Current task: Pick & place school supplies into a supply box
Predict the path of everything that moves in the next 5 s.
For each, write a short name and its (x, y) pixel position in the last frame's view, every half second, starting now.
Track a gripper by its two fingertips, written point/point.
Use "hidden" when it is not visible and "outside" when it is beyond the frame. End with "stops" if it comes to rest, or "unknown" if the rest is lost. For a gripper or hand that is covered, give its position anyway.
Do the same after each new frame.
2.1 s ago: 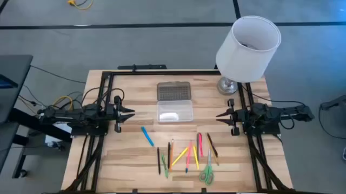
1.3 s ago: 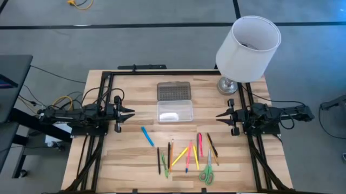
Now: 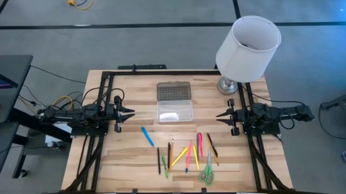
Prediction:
robot's left gripper: (135, 111)/(135, 114) (135, 112)/(135, 115) (132, 111)/(132, 113) (132, 109)/(132, 112) (138, 116)/(138, 118) (138, 121)/(137, 123) (139, 120)/(139, 123) (142, 112)/(142, 115) (148, 125)/(148, 127) (155, 111)/(155, 114) (155, 109)/(155, 111)
robot's right gripper: (216, 120)/(216, 117) (216, 120)/(216, 117) (216, 120)/(216, 117) (219, 117)/(219, 114) (219, 116)/(219, 113) (221, 115)/(221, 112) (221, 114)/(221, 112) (221, 114)/(221, 111) (222, 114)/(222, 111) (230, 108)/(231, 105) (219, 103)/(220, 100)

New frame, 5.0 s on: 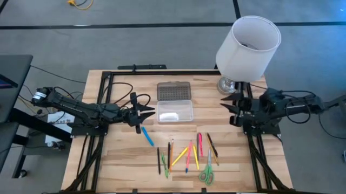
robot's left gripper: (155, 109)/(155, 111) (152, 125)/(151, 127) (146, 131)/(145, 134) (143, 135)/(142, 137) (142, 139)/(141, 141) (149, 137)/(148, 139) (149, 135)/(147, 140) (147, 134)/(145, 139) (147, 134)/(145, 136) (146, 135)/(144, 137) (145, 136)/(144, 137)
robot's right gripper: (219, 103)/(220, 100) (192, 108)/(192, 105) (185, 118)/(184, 116) (190, 128)/(190, 125) (195, 128)/(195, 126) (196, 131)/(196, 128) stops

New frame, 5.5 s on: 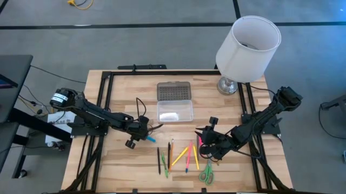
blue marker: (146, 136) (146, 136) (148, 138) (165, 117) (170, 110) stops
robot's left gripper: (145, 136)/(144, 137) (145, 136)/(144, 137) (147, 136)/(147, 137) (165, 115)/(165, 116) (170, 109)/(169, 110) (171, 105)/(170, 109) (167, 110)/(166, 116) (161, 116)/(159, 122) (162, 116)/(160, 122) (163, 114)/(161, 120) (162, 111)/(161, 118)
robot's right gripper: (195, 131)/(196, 129) (195, 131)/(196, 129) (195, 131)/(196, 129) (195, 131)/(196, 129) (195, 131)/(196, 128) (195, 131)/(196, 129) (199, 136)/(200, 134) (207, 141)/(208, 139) (211, 144)/(213, 142) (213, 144)/(215, 143) (214, 142)/(215, 141)

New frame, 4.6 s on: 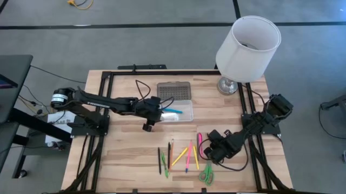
black pen: (212, 145) (212, 144) (212, 137) (211, 133) (205, 124) (187, 110) (182, 106) (180, 107) stops
robot's left gripper: (163, 114)/(162, 120) (161, 109)/(160, 116) (159, 109)/(158, 116) (159, 109)/(158, 115) (157, 105)/(157, 112) (156, 104)/(156, 111) (154, 104)/(154, 111) (154, 104)/(154, 111) (154, 126)/(150, 132) (159, 148)/(154, 152) (161, 155)/(155, 159)
robot's right gripper: (213, 144)/(215, 143) (214, 140)/(214, 140) (213, 134)/(214, 134) (213, 130)/(213, 130) (205, 122)/(205, 122) (186, 109)/(186, 109) (180, 106)/(180, 105) (178, 109)/(178, 106) (182, 119)/(183, 116) (194, 131)/(195, 128) (197, 133)/(198, 130)

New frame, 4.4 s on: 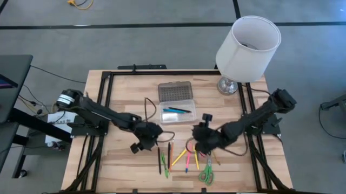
thin black pen: (159, 161) (159, 161) (159, 161) (160, 161) (160, 161) (159, 157) (157, 153) (156, 148) (154, 141) (153, 134) (151, 127)
robot's left gripper: (158, 146)/(152, 150) (161, 155)/(155, 158) (161, 157)/(155, 160) (164, 155)/(158, 158) (162, 155)/(159, 156) (158, 152)/(157, 152) (154, 146)/(153, 147) (151, 143)/(151, 143) (150, 136)/(149, 137) (147, 129)/(146, 130) (143, 125)/(143, 126)

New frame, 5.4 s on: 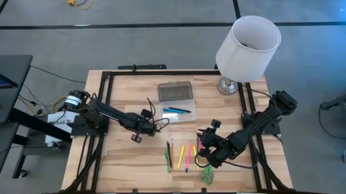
thin black pen: (151, 127) hidden (163, 122) (170, 112) (172, 110) (172, 117) (173, 120) stops
robot's left gripper: (144, 125)/(143, 126) (147, 127)/(146, 128) (162, 119)/(162, 120) (169, 109)/(169, 110) (171, 108)/(171, 109) (171, 106)/(170, 109) (168, 110)/(167, 115) (165, 113)/(164, 118) (164, 112)/(163, 117) (161, 117)/(161, 122) (159, 126)/(159, 131)
robot's right gripper: (197, 133)/(198, 130) (197, 133)/(198, 130) (197, 133)/(198, 130) (197, 133)/(198, 130) (198, 133)/(199, 130) (198, 133)/(199, 130) (203, 142)/(204, 139) (209, 142)/(210, 140) (208, 144)/(210, 142) (210, 145)/(212, 142) (211, 146)/(212, 143)

